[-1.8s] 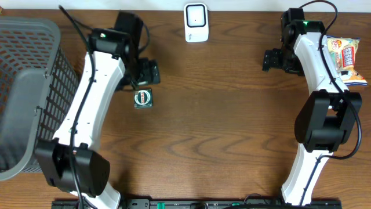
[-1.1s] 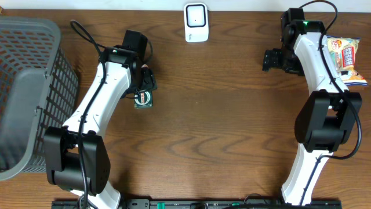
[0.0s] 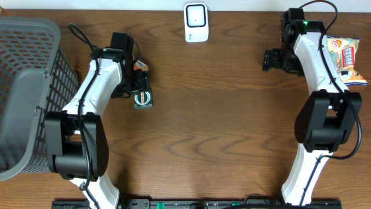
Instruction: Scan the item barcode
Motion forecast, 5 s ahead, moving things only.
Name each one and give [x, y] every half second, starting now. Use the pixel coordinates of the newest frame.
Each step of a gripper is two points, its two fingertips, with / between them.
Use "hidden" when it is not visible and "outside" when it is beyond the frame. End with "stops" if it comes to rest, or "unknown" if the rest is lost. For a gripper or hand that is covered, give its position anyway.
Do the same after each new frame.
small dark green box with round white logo: [143, 98] [143, 98] [143, 98] [143, 98] [168, 96] [191, 95] stops
robot's left gripper: [125, 93]/[146, 89] [132, 96]/[149, 93] [128, 93]/[132, 92] [128, 100]/[129, 99] [157, 98]/[158, 98] [188, 98]/[189, 98] [117, 91]/[138, 85] [110, 93]/[138, 85] stops
robot's right gripper: [269, 69]/[297, 74] [269, 69]/[297, 74] [269, 69]/[297, 74] [269, 69]/[297, 74] [269, 69]/[297, 74] [269, 69]/[297, 74] [269, 69]/[297, 74] [249, 63]/[273, 71] [199, 74]/[222, 70] [182, 102]/[203, 88] [185, 109]/[205, 94]

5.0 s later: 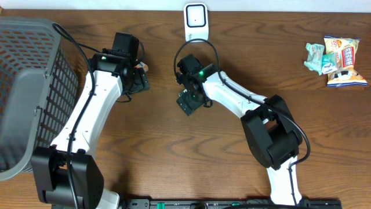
small dark green box with round white logo: [191, 95] hidden hidden [194, 92] [198, 72] [197, 66] [201, 69] [213, 83] hidden [216, 88] [216, 88]
robot's right gripper: [185, 109]/[205, 94] [185, 103]/[199, 92] [186, 102]/[198, 94] [190, 98]/[201, 93] [197, 73]/[200, 72] [196, 66]/[194, 63] [195, 68]/[195, 65] [205, 85]/[218, 81] [208, 92]/[226, 87] [206, 78]/[232, 75] [214, 75]/[231, 75]

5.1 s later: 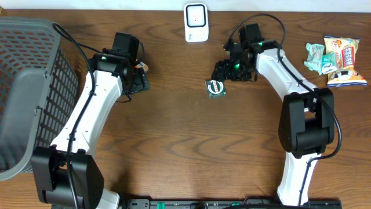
robot's right gripper: [213, 77]/[229, 77] [207, 80]/[225, 79] [209, 78]/[230, 83] [201, 79]/[220, 91] [207, 84]/[222, 106] [205, 76]/[213, 99] [214, 78]/[220, 96] [206, 77]/[213, 97] [207, 78]/[214, 97] [217, 74]/[229, 87] [212, 73]/[229, 82]

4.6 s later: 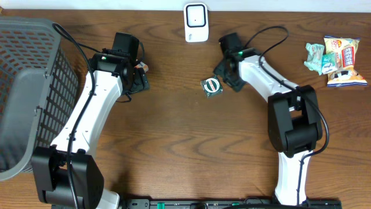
small dark green box with round white logo: [212, 87] [210, 87] [208, 87] [209, 89] [211, 92] [212, 95] [211, 93] [209, 90] [207, 87] hidden [194, 7]
robot's right gripper: [220, 73]/[234, 85] [213, 71]/[229, 81] [205, 77]/[223, 91] [204, 80]/[221, 93] [207, 87]/[220, 96] [208, 89]/[222, 98] [208, 90]/[222, 98] [205, 87]/[219, 94] [200, 79]/[213, 84] [188, 40]/[202, 41] [186, 3]/[200, 2]

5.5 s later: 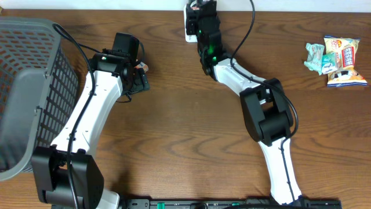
small dark green box with round white logo: [197, 6] [197, 6] hidden hidden hidden [319, 50] stops
robot's left gripper: [110, 93]/[138, 85] [110, 93]/[138, 85] [110, 93]/[138, 85] [110, 93]/[138, 85] [110, 93]/[138, 85] [110, 93]/[138, 85] [110, 93]/[138, 85] [110, 93]/[138, 85] [110, 92]/[138, 83] [113, 84]/[140, 74] [122, 82]/[149, 75]
robot's right gripper: [189, 6]/[203, 6] [192, 7]/[206, 7] [230, 0]/[245, 2] [310, 27]/[332, 33] [283, 35]/[309, 42] [210, 42]/[230, 42] [170, 46]/[193, 46] [219, 54]/[243, 60] [241, 60]/[266, 68] stops

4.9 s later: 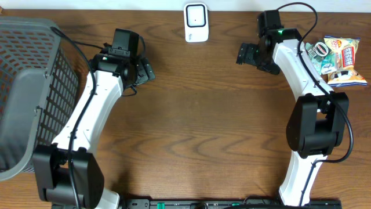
small orange packet: hidden [137, 71] [137, 71] hidden [179, 69] hidden [179, 69] [182, 69] [196, 76] [225, 93] [225, 93]
robot's left gripper: [120, 83]/[146, 73] [120, 62]/[148, 61] [118, 61]/[143, 59] [137, 70]/[157, 68] [193, 85]/[205, 86] [165, 55]/[181, 58] [160, 67]/[177, 67] [170, 69]/[185, 69] [193, 77]/[194, 77] [207, 81]/[223, 85] [150, 75]/[174, 74]

